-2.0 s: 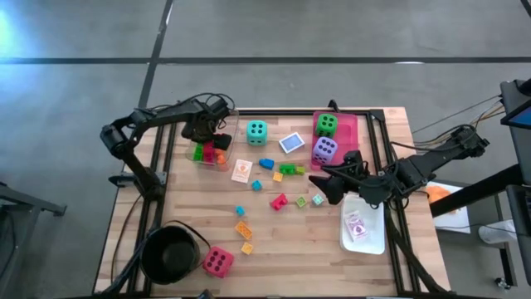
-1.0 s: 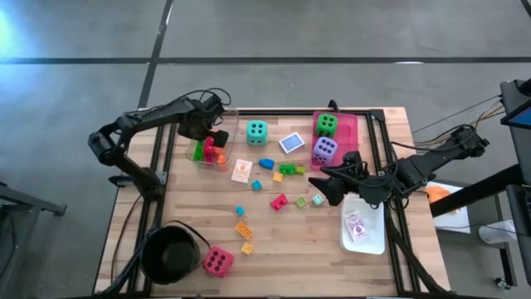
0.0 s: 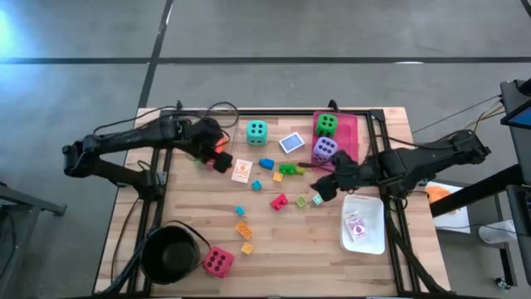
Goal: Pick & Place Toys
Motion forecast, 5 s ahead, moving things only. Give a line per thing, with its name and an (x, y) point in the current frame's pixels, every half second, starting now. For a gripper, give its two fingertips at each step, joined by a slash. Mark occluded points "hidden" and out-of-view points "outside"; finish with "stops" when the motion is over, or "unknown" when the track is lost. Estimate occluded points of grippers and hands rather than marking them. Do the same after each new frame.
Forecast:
pink toy block: (279, 202) (279, 202) (279, 202) (279, 202) hidden hidden hidden (277, 169) (276, 171) (271, 191) (293, 212)
robot's left gripper: (218, 157)/(232, 166) (226, 163)/(239, 171) (230, 169)/(240, 179) (225, 169)/(235, 179) (225, 169)/(234, 179) (224, 169)/(234, 179) (224, 169)/(234, 179) (246, 159)/(255, 161) (263, 167)/(273, 167) (266, 173)/(275, 172) (264, 174)/(271, 175)
robot's right gripper: (312, 186)/(326, 178) (313, 196)/(327, 183) (299, 206)/(303, 185) (282, 214)/(278, 194) (283, 214)/(277, 195) (282, 209)/(280, 200) (281, 205)/(280, 197) (276, 178)/(278, 170) (275, 179)/(277, 172) (275, 180)/(276, 177) (276, 180)/(277, 177)

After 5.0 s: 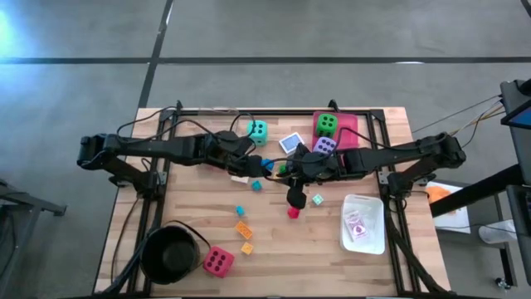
pink toy block: (293, 212) (292, 212) (292, 212) (292, 212) (292, 212) (292, 212) (292, 212) (291, 213) (288, 217) (284, 207) (280, 198)
robot's left gripper: (264, 174)/(271, 175) (257, 178)/(265, 181) (252, 180)/(259, 184) (248, 178)/(255, 183) (244, 179)/(252, 184) (243, 177)/(250, 182) (242, 176)/(249, 181) (242, 176)/(249, 181) (241, 176)/(248, 181) (261, 177)/(262, 184) (263, 186)/(266, 185)
robot's right gripper: (276, 180)/(277, 177) (294, 186)/(296, 183) (298, 208)/(305, 199) (289, 219)/(300, 208) (289, 219)/(302, 208) (288, 223)/(301, 212) (294, 217)/(299, 213) (294, 219)/(299, 213) (290, 226)/(292, 219) (284, 220)/(285, 213) (281, 209)/(283, 201)

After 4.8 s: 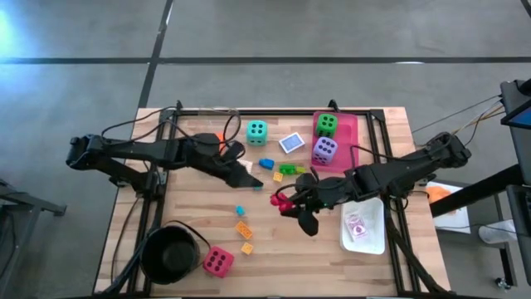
pink toy block: (281, 202) (278, 192) (278, 191) (277, 191) (277, 190) (277, 189) (271, 175) hidden hidden (218, 149) (222, 152)
robot's left gripper: (260, 183)/(263, 186) (266, 190)/(270, 188) (271, 190)/(276, 187) (275, 191)/(280, 188) (276, 190)/(279, 188) (276, 190)/(279, 187) (273, 178)/(276, 177) (233, 142)/(238, 142) (213, 136)/(220, 137) (219, 144)/(225, 145) (225, 149)/(231, 151)
robot's right gripper: (282, 213)/(283, 205) (280, 203)/(281, 195) (280, 203)/(281, 195) (277, 200)/(279, 192) (278, 201)/(279, 192) (277, 202)/(279, 191) (281, 203)/(288, 184) (285, 194)/(295, 177) (291, 187)/(303, 172) (310, 180)/(325, 167) (312, 179)/(326, 167)

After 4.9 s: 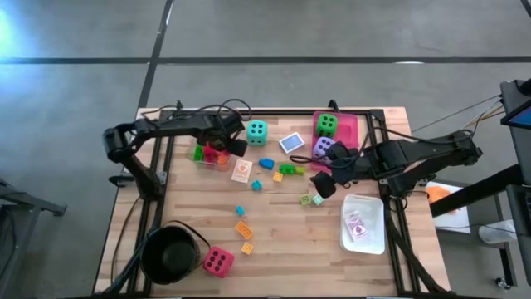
robot's left gripper: (225, 148)/(231, 150) (224, 150)/(231, 152) (222, 151)/(233, 155) (221, 144)/(235, 149) (227, 150)/(238, 156) (228, 174)/(236, 185) (216, 173)/(220, 187) stops
robot's right gripper: (312, 179)/(326, 167) (312, 180)/(326, 168) (311, 180)/(326, 168) (312, 179)/(326, 166) (299, 174)/(307, 156) (285, 176)/(286, 158) (286, 180)/(287, 162) (289, 183)/(290, 167) (289, 173)/(289, 170) (288, 174)/(288, 174) (274, 171)/(279, 163)

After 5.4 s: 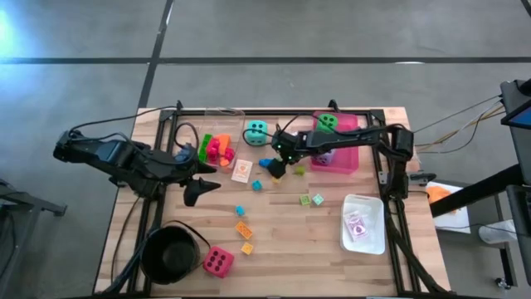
green toy block: hidden hidden hidden (279, 164) (276, 154) (274, 144) (268, 147) (264, 150) (260, 152) stops
robot's left gripper: (217, 171)/(221, 186) (218, 171)/(222, 186) (218, 171)/(222, 186) (217, 171)/(222, 186) (219, 166)/(225, 178) (236, 154)/(242, 164) (263, 157)/(266, 168) (267, 155)/(270, 168) (268, 154)/(270, 167) (269, 160)/(270, 166) (268, 161)/(269, 167)
robot's right gripper: (273, 166)/(281, 157) (275, 169)/(280, 163) (276, 167)/(277, 166) (277, 168)/(277, 168) (273, 156)/(273, 156) (270, 141)/(270, 141) (265, 145)/(265, 145) (260, 149)/(260, 149) (257, 152)/(257, 152) (257, 153)/(257, 152) (258, 157)/(257, 150)

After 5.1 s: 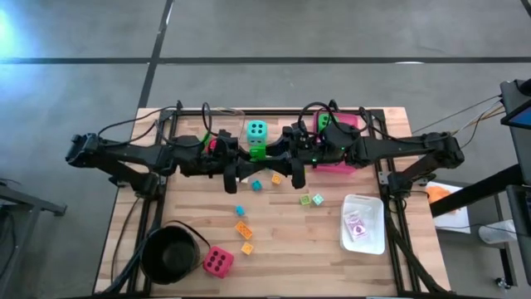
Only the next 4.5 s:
green toy block: (257, 152) (239, 144) (224, 131) hidden hidden hidden hidden (216, 148) stops
robot's left gripper: (266, 160)/(267, 166) (248, 149)/(249, 154) (225, 129)/(231, 130) (219, 136)/(224, 138) (221, 142)/(227, 144) (219, 145)/(225, 147) (218, 146)/(224, 149) (216, 151)/(222, 153) (214, 149)/(225, 154) (211, 144)/(225, 150)
robot's right gripper: (258, 158)/(258, 149) (264, 153)/(266, 141) (273, 156)/(279, 146) (278, 163)/(285, 153) stops

